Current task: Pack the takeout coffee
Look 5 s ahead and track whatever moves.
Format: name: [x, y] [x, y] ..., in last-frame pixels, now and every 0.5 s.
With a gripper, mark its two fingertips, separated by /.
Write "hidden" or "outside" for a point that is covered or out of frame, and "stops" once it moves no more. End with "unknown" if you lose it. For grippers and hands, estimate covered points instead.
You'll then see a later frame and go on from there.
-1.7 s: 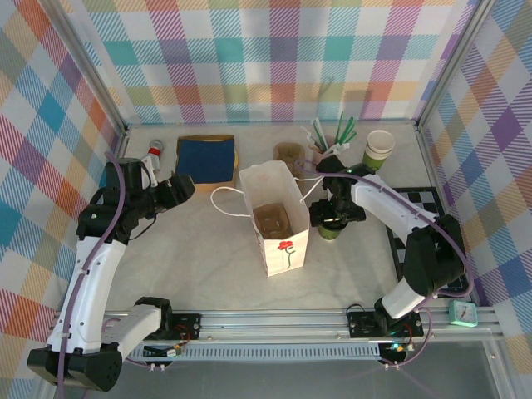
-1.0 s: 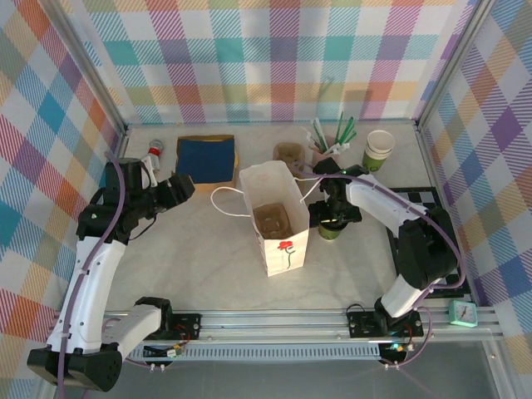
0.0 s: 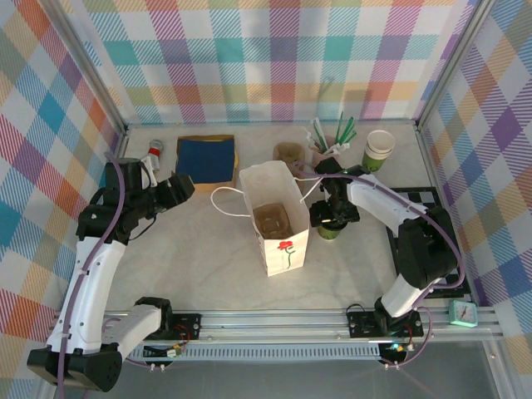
green coffee cup with black lid: [331, 227] [332, 226] [333, 225] [333, 224] hidden hidden hidden [285, 193] [284, 199] [282, 209] [283, 218]
white floral paper bag: [276, 218] [276, 218] [276, 218] [276, 218] [276, 218] [276, 218] [276, 218] [276, 218] [278, 219] [281, 222] [285, 225]
robot's left gripper: [169, 195]/[189, 185] [170, 195]/[189, 185] [170, 195]/[190, 186] [170, 195]/[190, 185] [171, 189]/[190, 180] [190, 178]/[208, 171] [205, 179]/[225, 174] [216, 188]/[232, 185] [225, 196]/[232, 195] [236, 206]/[241, 206] [236, 210]/[244, 209]
robot's right gripper: [319, 224]/[344, 221] [318, 226]/[343, 222] [318, 226]/[343, 223] [323, 219]/[348, 216] [333, 195]/[361, 191] [337, 166]/[367, 162] [292, 173]/[321, 164] [272, 192]/[301, 181] [263, 197]/[292, 186] [267, 214]/[295, 203] [267, 217]/[294, 206]

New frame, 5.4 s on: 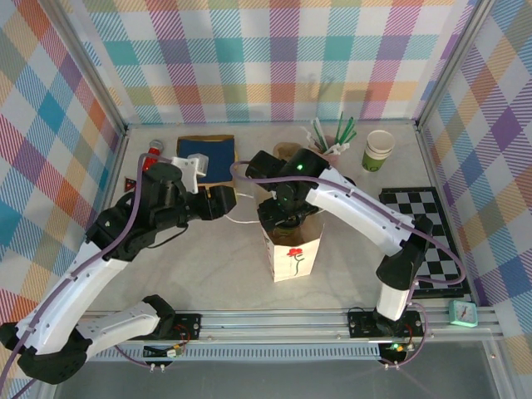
green coffee cup with black lid: [287, 223] [291, 225] [292, 225] [292, 225] [292, 227] [293, 228] [289, 230] [290, 232] [293, 236] stops
robot's left gripper: [221, 194]/[236, 194] [222, 180]/[240, 179] [245, 162]/[263, 165] [253, 172]/[269, 175] [260, 176]/[268, 178] [256, 180]/[261, 181] [252, 188]/[257, 188] [251, 189]/[255, 189] [249, 188]/[256, 189] [243, 184]/[258, 184] [234, 174]/[251, 174]
robot's right gripper: [273, 223]/[300, 212] [276, 224]/[304, 213] [277, 224]/[304, 213] [277, 224]/[304, 213] [278, 225]/[305, 214] [280, 227]/[307, 216] [276, 229]/[303, 218] [277, 234]/[304, 224] [279, 239]/[305, 230] stops

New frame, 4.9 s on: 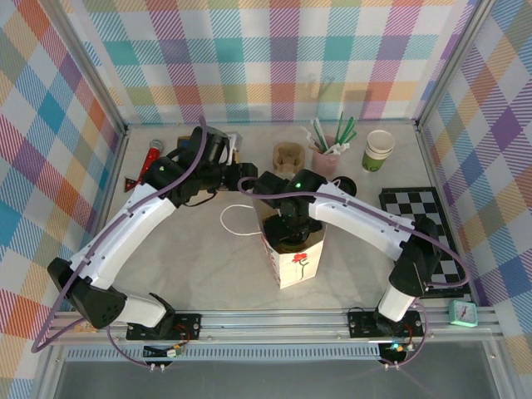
robot's left gripper: [236, 175]/[253, 175] [234, 173]/[252, 173] [246, 178]/[263, 180] [254, 183]/[265, 185] [254, 184]/[260, 185] [254, 184]/[260, 185] [253, 183]/[259, 184] stops

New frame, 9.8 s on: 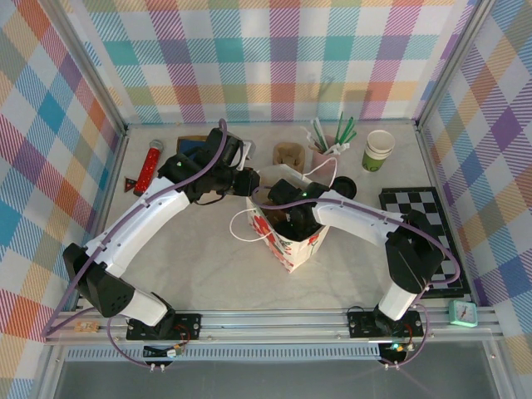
robot's left gripper: [251, 183]/[257, 184] [250, 184]/[256, 184] [250, 183]/[256, 184] [250, 184]/[255, 184] [249, 184]/[254, 185] [248, 184]/[254, 185] [248, 184]/[254, 185] [244, 183]/[257, 185] [239, 179]/[256, 181] [236, 178]/[255, 180] [235, 177]/[255, 180]

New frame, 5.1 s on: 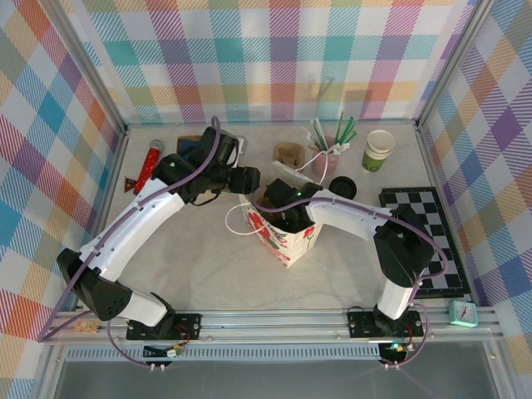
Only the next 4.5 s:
robot's right gripper: [280, 240]/[304, 233] [279, 240]/[305, 232] [278, 240]/[306, 231] [278, 240]/[306, 231] [281, 241]/[309, 232] [281, 239]/[309, 229] [282, 238]/[310, 229] [282, 237]/[311, 227] [281, 233]/[311, 223] [280, 229]/[310, 219]

